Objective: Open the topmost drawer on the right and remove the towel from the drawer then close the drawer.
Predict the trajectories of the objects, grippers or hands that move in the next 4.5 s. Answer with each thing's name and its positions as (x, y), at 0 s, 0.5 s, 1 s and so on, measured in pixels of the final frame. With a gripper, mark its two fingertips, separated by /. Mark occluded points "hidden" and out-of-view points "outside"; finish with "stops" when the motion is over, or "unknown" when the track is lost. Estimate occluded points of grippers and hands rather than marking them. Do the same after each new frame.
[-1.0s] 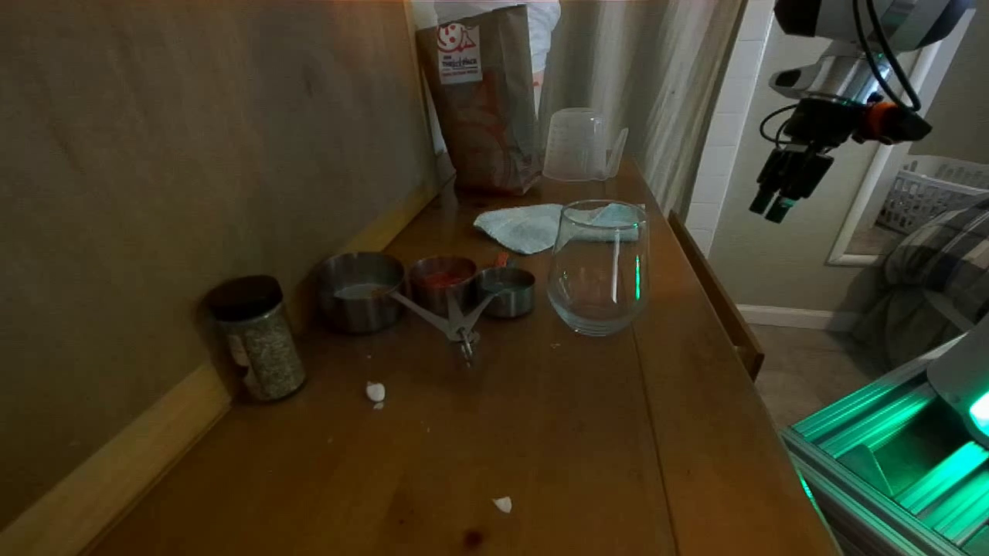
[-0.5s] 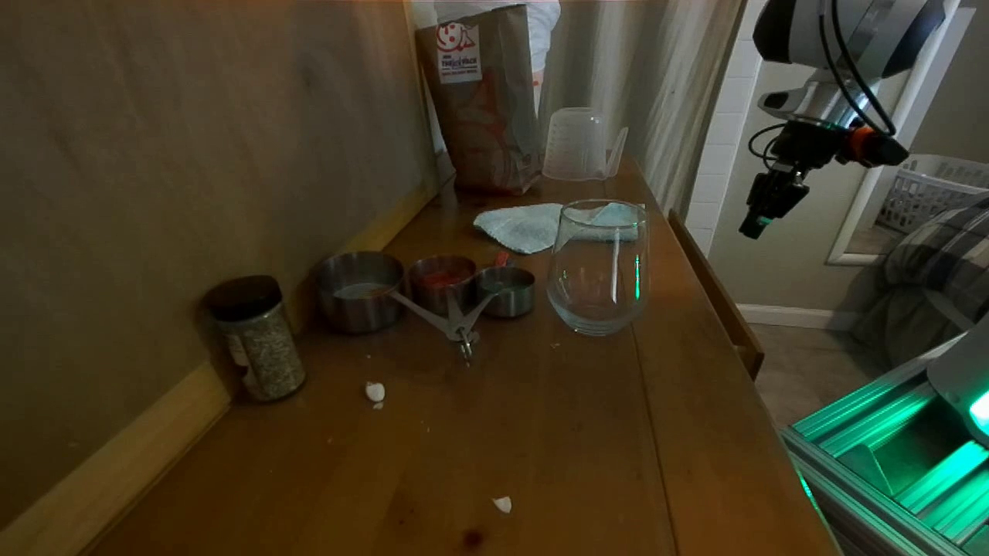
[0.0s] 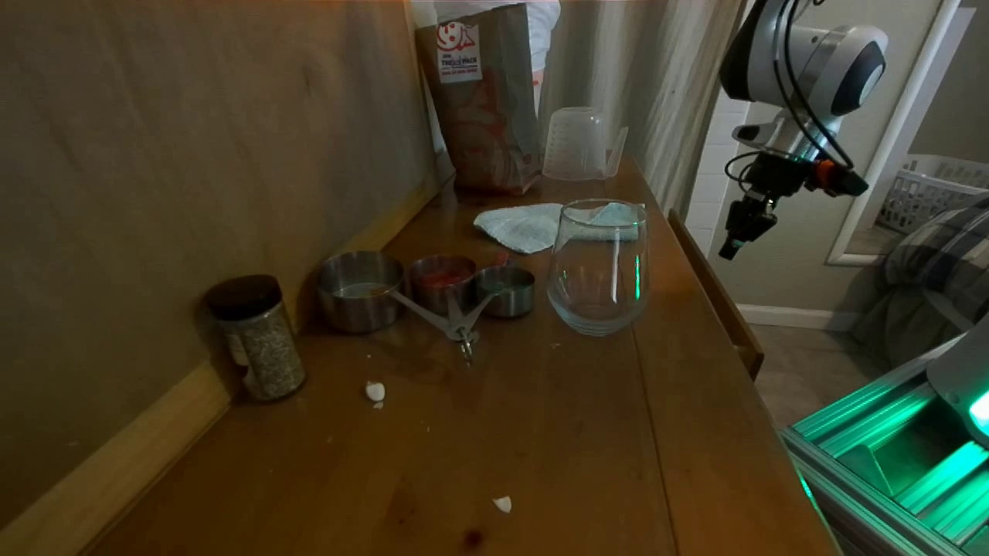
gripper: (726, 257)/(726, 257) (714, 278)/(715, 278) (697, 283)/(697, 283) (658, 274)/(658, 274) (635, 276)/(635, 276) (632, 274)/(632, 274) (666, 253)/(667, 255) (689, 198)/(704, 203) (677, 136)/(695, 136) (665, 107)/(681, 100)

